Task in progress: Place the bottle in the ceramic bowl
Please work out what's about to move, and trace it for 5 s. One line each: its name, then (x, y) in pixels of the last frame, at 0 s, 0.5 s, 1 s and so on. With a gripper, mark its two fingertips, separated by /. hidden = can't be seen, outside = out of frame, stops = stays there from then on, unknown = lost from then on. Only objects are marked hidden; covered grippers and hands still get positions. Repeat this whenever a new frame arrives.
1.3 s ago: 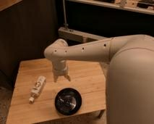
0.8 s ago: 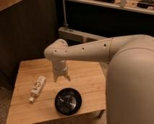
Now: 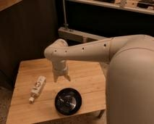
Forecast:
robot's right gripper: (54, 81)/(69, 79) (54, 81)/(69, 79) (55, 80)/(69, 78) (58, 72)/(72, 72) (60, 69)/(73, 72) (55, 67)/(68, 70) (54, 68)/(66, 71) (49, 70)/(61, 73) (45, 72)/(58, 76) stops

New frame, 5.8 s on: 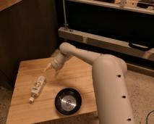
robot's right gripper: (43, 72)/(54, 77) (37, 76)/(49, 81) (34, 78)/(46, 83) (34, 78)/(46, 84) (33, 78)/(45, 82) (33, 77)/(46, 82) (34, 77)/(46, 82) (31, 78)/(44, 82) (30, 78)/(43, 82) (30, 79)/(43, 83) (31, 80)/(44, 83)

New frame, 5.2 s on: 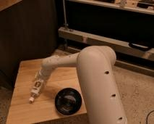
robot's right gripper: (31, 80)/(44, 84) (31, 81)/(44, 84) (31, 81)/(44, 84) (31, 81)/(44, 84) (31, 82)/(44, 85) (31, 82)/(44, 85) (33, 83)/(42, 85) stops

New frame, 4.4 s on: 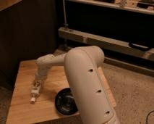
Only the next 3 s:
white plastic bottle: (36, 89) (36, 90) (37, 90) (39, 89) (42, 87) (45, 85) (46, 85)
robot's right gripper: (33, 83)/(42, 85) (33, 84)/(42, 85) (33, 84)/(42, 85) (35, 85)/(40, 86) (41, 82)/(42, 82) (46, 79)/(47, 79) (47, 80)/(48, 80)

